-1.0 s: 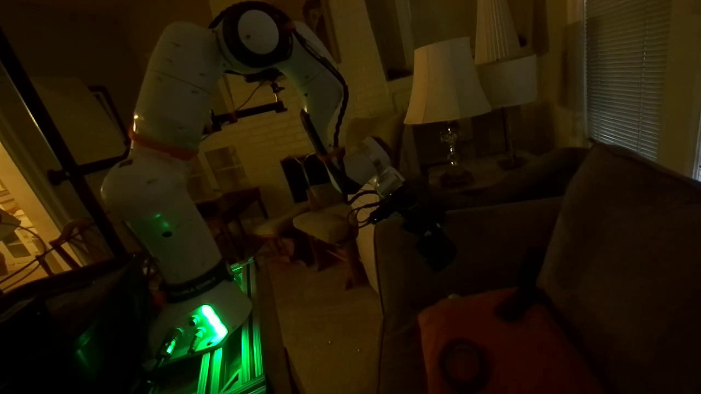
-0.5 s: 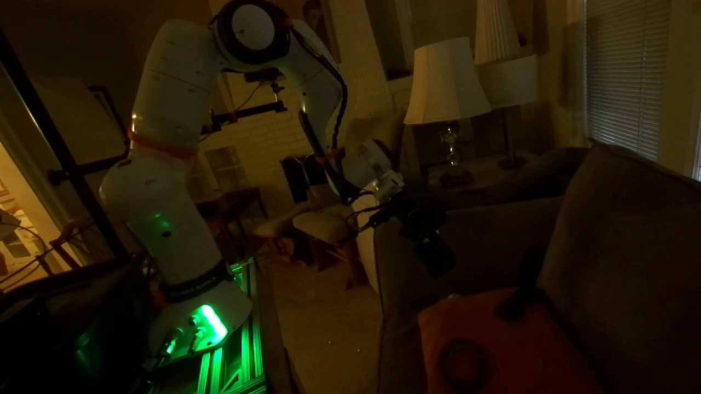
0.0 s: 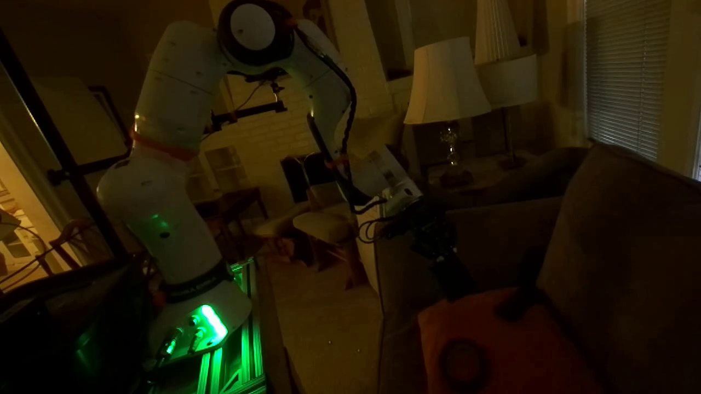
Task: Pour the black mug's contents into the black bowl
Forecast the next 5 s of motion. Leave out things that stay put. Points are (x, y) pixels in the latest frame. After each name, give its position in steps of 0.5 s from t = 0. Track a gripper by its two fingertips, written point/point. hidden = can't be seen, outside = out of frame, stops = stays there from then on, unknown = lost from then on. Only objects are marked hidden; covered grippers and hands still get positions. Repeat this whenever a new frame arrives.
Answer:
black mug: (452, 279) (469, 301) (472, 293) (475, 291) (476, 297) (472, 298) (468, 299) (468, 304) (469, 313) (470, 320) (469, 322)
gripper: (453, 266)/(459, 263) (465, 297)/(473, 294) (468, 286)/(475, 284) (467, 289)/(475, 287) (471, 295)/(479, 293) (467, 296)/(475, 295) (461, 295)/(468, 293) (459, 302)/(466, 300) (462, 314)/(469, 313) (457, 319)/(474, 317) (449, 317)/(485, 313)

